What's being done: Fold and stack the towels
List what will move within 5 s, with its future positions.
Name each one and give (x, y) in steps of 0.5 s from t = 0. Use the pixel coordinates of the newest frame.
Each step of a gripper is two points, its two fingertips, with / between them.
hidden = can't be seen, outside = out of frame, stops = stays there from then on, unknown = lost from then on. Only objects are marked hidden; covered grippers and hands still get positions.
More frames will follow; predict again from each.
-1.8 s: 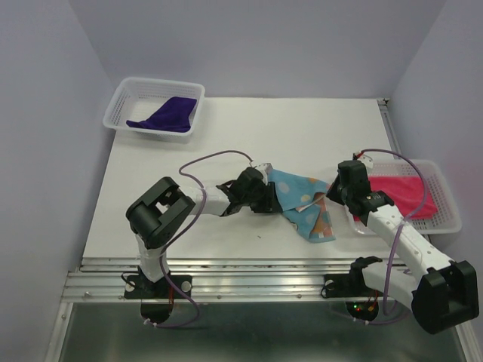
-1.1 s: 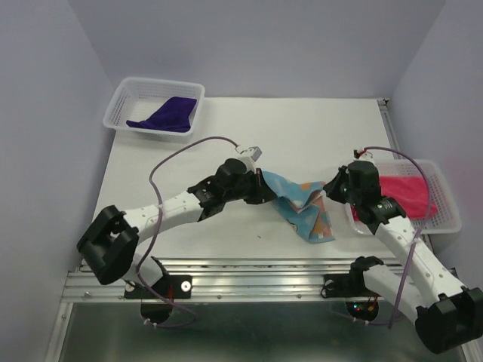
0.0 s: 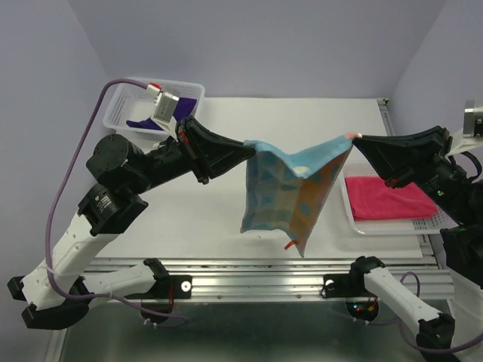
blue polka-dot towel: (291, 189) (276, 183) (261, 178) (260, 182) (260, 196) (260, 200) stops
robot's left gripper: (254, 148)/(254, 148) (236, 121)/(236, 121) (232, 119)/(232, 119) (230, 129)/(230, 129) (230, 173)/(230, 173) (225, 189)/(225, 189) (223, 212)/(223, 212) (222, 226)/(222, 226) (208, 203)/(229, 195) (218, 178)/(236, 174) (225, 173)/(230, 172)
robot's right gripper: (357, 131)/(357, 131) (323, 122)/(323, 122) (300, 116)/(300, 116) (297, 126)/(297, 126) (293, 178)/(293, 178) (299, 193)/(299, 193) (296, 222)/(296, 222) (294, 231)/(297, 233) (286, 204)/(306, 209) (286, 178)/(305, 180) (289, 176)/(302, 177)

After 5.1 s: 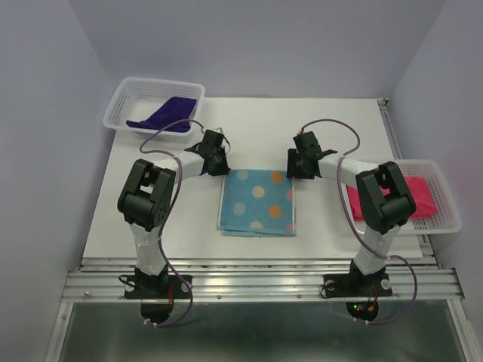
blue polka-dot towel: (257, 203) (258, 203) (258, 206) (258, 213) (258, 220) (258, 221) (258, 221) (257, 220) (269, 214) (304, 196) (339, 183)
robot's left gripper: (226, 173)/(229, 172) (227, 172)/(227, 172) (226, 177)/(226, 177) (223, 198)/(223, 198) (223, 213)/(223, 213) (219, 226)/(227, 223) (206, 221)/(224, 213) (202, 220)/(221, 212) (198, 219)/(219, 211) (198, 215)/(219, 206) (199, 213)/(219, 205)
robot's right gripper: (289, 175)/(301, 176) (291, 172)/(291, 172) (288, 179)/(288, 179) (287, 200)/(287, 200) (289, 215)/(289, 215) (287, 227)/(292, 227) (285, 222)/(304, 224) (282, 223)/(296, 223) (297, 213)/(298, 213) (333, 181)/(334, 181) (378, 174)/(379, 174)

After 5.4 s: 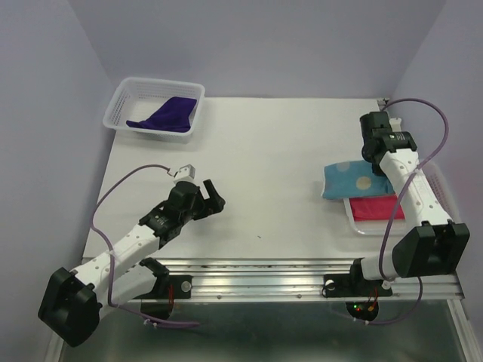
blue polka-dot towel: (358, 180) (370, 180) (381, 186) (386, 189) stops
purple towel: (168, 116) (168, 116) (168, 116) (168, 116) (168, 116) (168, 116) (168, 117) (166, 95) (163, 56) (240, 161) (261, 190)
robot's left gripper: (202, 207)/(223, 201) (202, 202)/(224, 197) (201, 201)/(223, 196) (200, 202)/(221, 196) (167, 152)/(188, 139) (151, 99)/(173, 93) (166, 116)/(183, 115) (172, 114)/(172, 114) (155, 41)/(155, 41) (219, 128)/(240, 129) (201, 187)/(222, 182)
robot's right gripper: (397, 175)/(398, 175) (407, 176)/(408, 176) (411, 179)/(412, 179) (404, 180)/(432, 178) (338, 119)/(365, 123) (303, 144)/(324, 148) (300, 143)/(320, 146) (300, 147)/(320, 149) (306, 149)/(326, 151) (315, 159)/(336, 161) (293, 179)/(314, 180)

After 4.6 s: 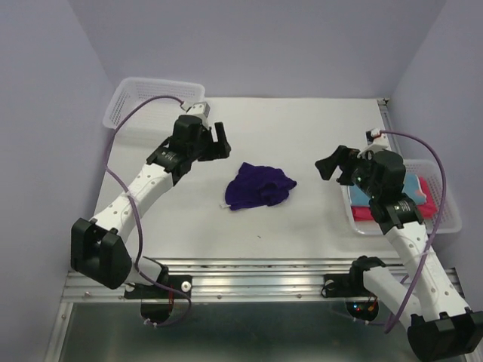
robot's left gripper: (208, 150)/(230, 148) (206, 196)/(225, 190) (233, 201)/(233, 201) (230, 196)/(230, 196) (229, 193)/(229, 193) (224, 202)/(227, 201) (227, 201)/(227, 201) (232, 186)/(232, 186) (231, 188)/(231, 188) (229, 190)/(229, 190) (227, 196)/(228, 196)
robot's right gripper: (315, 162)/(336, 164) (284, 188)/(306, 188) (286, 202)/(309, 203) (286, 208)/(309, 208) (280, 216)/(303, 215) (280, 216)/(303, 214) (280, 215)/(303, 213) (275, 224)/(298, 216) (281, 214)/(304, 209) (295, 209)/(295, 209) (286, 194)/(286, 194)

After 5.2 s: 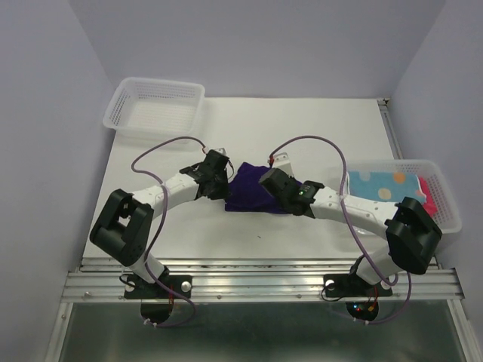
purple towel: (261, 190) (261, 190) (257, 183) (241, 151) (249, 124) (257, 97) (261, 155) (252, 191) (246, 189) (247, 175) (248, 177)
robot's left gripper: (226, 196)/(229, 196) (228, 193)/(228, 193) (232, 150)/(232, 150) (216, 89)/(216, 89) (212, 34)/(212, 34) (211, 79)/(211, 79) (202, 100)/(202, 100) (203, 106)/(203, 106) (216, 104)/(216, 104) (225, 103)/(225, 103) (222, 116)/(222, 116)
robot's right gripper: (285, 194)/(285, 194) (284, 195)/(284, 195) (287, 167)/(287, 167) (291, 121)/(291, 121) (300, 42)/(300, 42) (310, 77)/(310, 77) (341, 84)/(341, 84) (335, 107)/(335, 107) (291, 100)/(291, 100) (291, 112)/(291, 112) (289, 127)/(289, 127)

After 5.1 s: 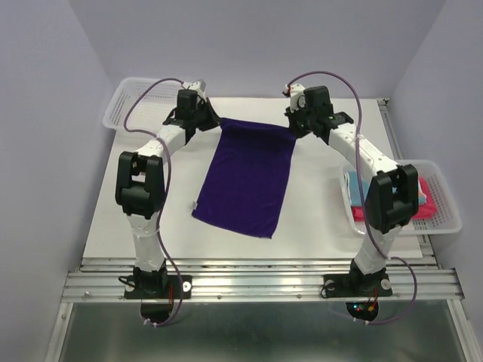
purple towel: (248, 179) (244, 187) (242, 193) (241, 194) (241, 195) (241, 195) (238, 197) (238, 197) (238, 197) (239, 196) (256, 187)
robot's left gripper: (221, 121)/(221, 121) (218, 137)/(218, 137) (206, 164)/(206, 164) (201, 180)/(201, 180) (196, 189)/(196, 189) (195, 206)/(195, 206) (186, 204)/(205, 192) (200, 160)/(222, 152) (207, 153)/(229, 147) (205, 154)/(225, 148) (217, 152)/(230, 149)
robot's right gripper: (288, 131)/(288, 131) (278, 160)/(278, 160) (277, 187)/(277, 187) (268, 204)/(268, 204) (267, 212)/(267, 212) (264, 231)/(269, 227) (262, 218)/(283, 207) (280, 180)/(301, 180) (280, 172)/(293, 172) (286, 170)/(286, 170) (294, 158)/(294, 158)

